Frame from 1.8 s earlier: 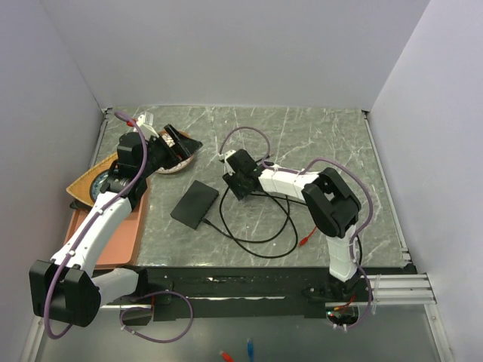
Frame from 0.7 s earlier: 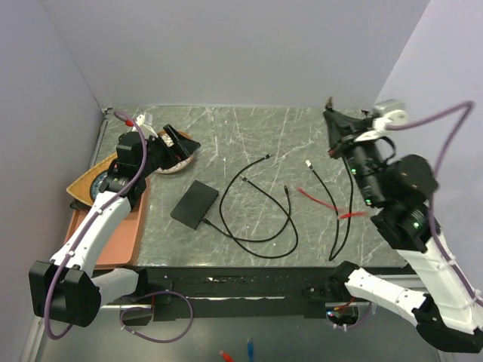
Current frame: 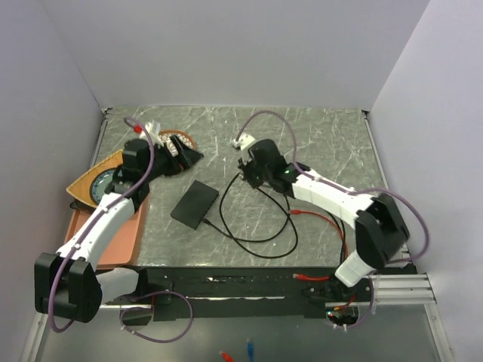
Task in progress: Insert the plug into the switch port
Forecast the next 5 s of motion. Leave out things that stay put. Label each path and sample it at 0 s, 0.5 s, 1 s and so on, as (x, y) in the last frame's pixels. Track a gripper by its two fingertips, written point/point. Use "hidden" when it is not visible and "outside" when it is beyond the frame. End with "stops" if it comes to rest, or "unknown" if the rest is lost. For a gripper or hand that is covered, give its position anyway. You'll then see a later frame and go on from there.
black cable with teal-banded plugs: (315, 212) (309, 209) (305, 210) (305, 211) (305, 213) (305, 213) (304, 215) stops
red network cable: (342, 240) (349, 238) (350, 238) stops
robot's left gripper: (185, 162)/(202, 155) (197, 181)/(210, 177) (203, 183)/(211, 179) (208, 185)/(214, 184) (217, 187)/(221, 188) (221, 189)/(221, 189) (218, 181)/(219, 181) stops
robot's right gripper: (246, 175)/(246, 175) (234, 182)/(234, 182) (224, 194)/(224, 194) (221, 197)/(221, 197) (223, 196)/(223, 196) (223, 196)/(223, 196) (225, 186)/(238, 171) (219, 196)/(232, 180) (220, 195)/(229, 184) (221, 194)/(225, 190) (222, 191)/(224, 189)

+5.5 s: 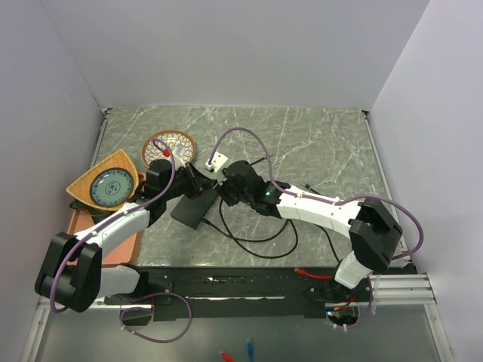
black cable with teal-banded plugs: (303, 216) (303, 218) (303, 219) (303, 219) (303, 219) (303, 221) (303, 223) stops
robot's left gripper: (218, 184)/(219, 184) (218, 184)/(219, 184) (211, 188)/(223, 181) (186, 169)/(206, 160) (168, 187)/(189, 178) (175, 199)/(193, 191) (178, 197)/(194, 191) stops
robot's right gripper: (220, 193)/(226, 186) (222, 189)/(222, 189) (224, 188)/(224, 188) (227, 190)/(227, 190) (221, 208)/(221, 208) (216, 218)/(216, 218) stops

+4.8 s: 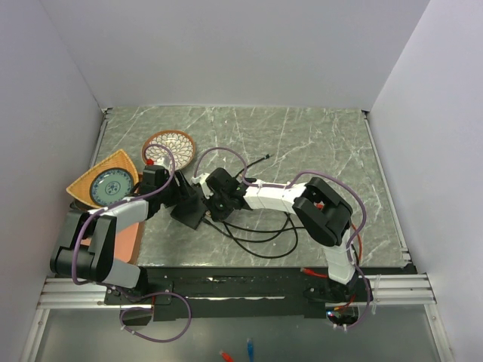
robot's left gripper: (181, 198)/(195, 192) (182, 198)/(195, 192) (182, 198)/(194, 193) (182, 197)/(193, 192) (184, 196)/(192, 192) (184, 195)/(192, 192) (186, 194)/(194, 191) (178, 198)/(194, 191) (170, 202)/(189, 191) (160, 189)/(180, 178) (160, 183)/(180, 174)
robot's right gripper: (214, 218)/(215, 218) (213, 217)/(214, 216) (213, 217)/(213, 216) (212, 216)/(212, 216) (212, 215)/(212, 214) (211, 213)/(212, 212) (212, 212)/(213, 212) (209, 214)/(209, 213) (205, 208)/(214, 198) (208, 195)/(226, 179) (246, 185)/(268, 177)

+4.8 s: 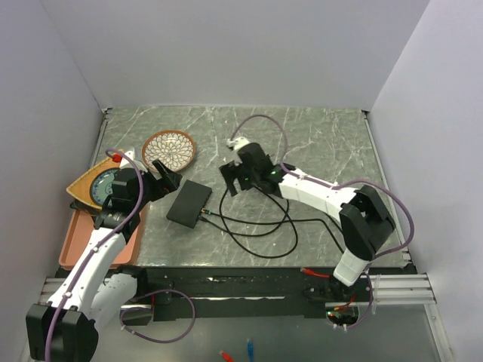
long black network cable: (257, 213) (257, 213) (257, 213) (257, 213) (248, 215) (263, 197) (291, 179) (271, 191) (260, 195) (254, 198) (252, 198)
robot's left gripper: (159, 184)/(179, 175) (162, 183)/(182, 175) (165, 186)/(185, 177) (167, 187)/(186, 178) (168, 186)/(187, 178) (168, 186)/(187, 178) (169, 188)/(188, 181) (174, 190)/(192, 184) (179, 194)/(195, 190) (192, 195)/(202, 197) (199, 197)/(203, 200)
robot's right gripper: (229, 186)/(249, 175) (262, 184)/(283, 180) (259, 182)/(278, 179) (239, 181)/(254, 176) (250, 181)/(250, 181) (308, 140)/(308, 140) (363, 110)/(363, 110) (270, 137)/(270, 137) (222, 205)/(222, 205) (214, 211)/(214, 211) (214, 209)/(214, 209)

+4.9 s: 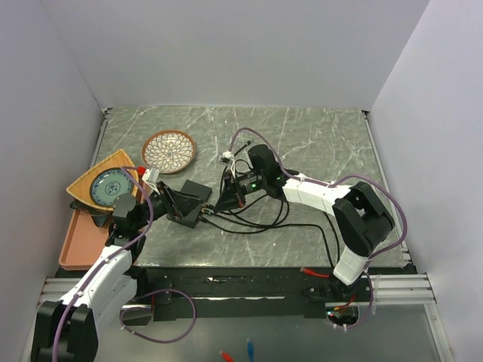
robot's left gripper: (197, 197)/(203, 200) (205, 202)/(209, 205) (208, 203)/(210, 204) (208, 195)/(210, 196) (211, 191)/(212, 191) (213, 194)/(214, 193) (213, 193)/(214, 192) (213, 191)/(214, 191) (200, 184)/(212, 180) (173, 180)/(191, 174) (172, 189)/(190, 181)
robot's right gripper: (214, 210)/(214, 210) (215, 209)/(215, 209) (216, 209)/(216, 208) (215, 204)/(225, 187) (215, 204)/(227, 187) (219, 201)/(229, 187) (219, 196)/(223, 191) (221, 194)/(221, 194) (220, 191)/(220, 191) (217, 202)/(217, 202) (215, 212)/(215, 212)

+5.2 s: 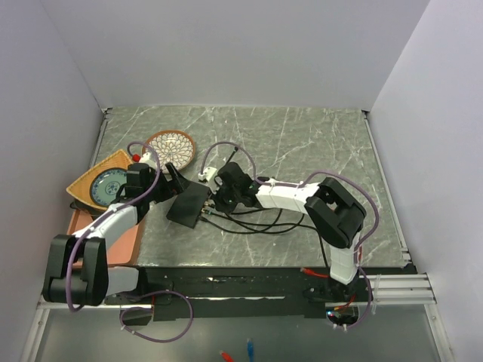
robot's left gripper: (172, 191)/(190, 183) (175, 190)/(193, 183) (191, 186)/(200, 185) (207, 192)/(212, 193) (211, 190)/(212, 190) (208, 188)/(208, 188) (207, 189)/(207, 189) (207, 189)/(207, 189) (206, 188)/(207, 188) (189, 185)/(205, 177) (170, 186)/(190, 175)
robot's right gripper: (217, 209)/(217, 209) (218, 207)/(218, 207) (219, 200)/(219, 200) (217, 201)/(217, 201) (220, 199)/(221, 196) (215, 200)/(230, 180) (209, 203)/(220, 188) (209, 198)/(214, 191) (211, 195)/(211, 195) (214, 195)/(214, 195) (210, 204)/(210, 204)

